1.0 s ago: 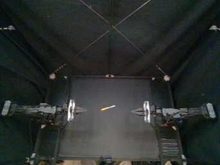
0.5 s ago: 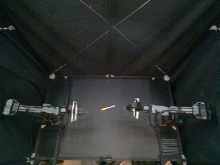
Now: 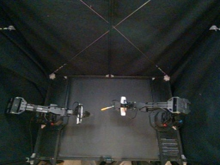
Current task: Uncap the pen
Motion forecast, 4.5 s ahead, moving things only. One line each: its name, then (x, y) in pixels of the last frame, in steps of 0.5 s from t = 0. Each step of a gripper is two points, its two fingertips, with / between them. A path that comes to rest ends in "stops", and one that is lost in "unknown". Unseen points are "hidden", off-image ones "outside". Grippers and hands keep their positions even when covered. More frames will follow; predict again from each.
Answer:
white pen body: (110, 107) (110, 107) (110, 107) (109, 106) (107, 110) (104, 111) (104, 111) (104, 110) (105, 110) (108, 110)
orange pen cap: (104, 109) (104, 109) (104, 109) (103, 106) (101, 110) (98, 111) (97, 111) (97, 111) (95, 110) (92, 110)
robot's left gripper: (91, 116)/(91, 116) (91, 116)/(91, 116) (91, 116)/(91, 116) (91, 114)/(91, 115) (92, 110)/(92, 116) (93, 109)/(93, 116) (95, 107)/(96, 114) (96, 109)/(96, 112) (95, 110)/(95, 111) (91, 109)/(91, 111)
robot's right gripper: (118, 109)/(118, 109) (116, 110)/(116, 105) (115, 111)/(115, 106) (116, 112)/(116, 109) (113, 114)/(112, 112) (110, 114)/(110, 112) (109, 115)/(109, 112) (109, 114)/(109, 112) (111, 114)/(111, 112) (115, 114)/(115, 112)

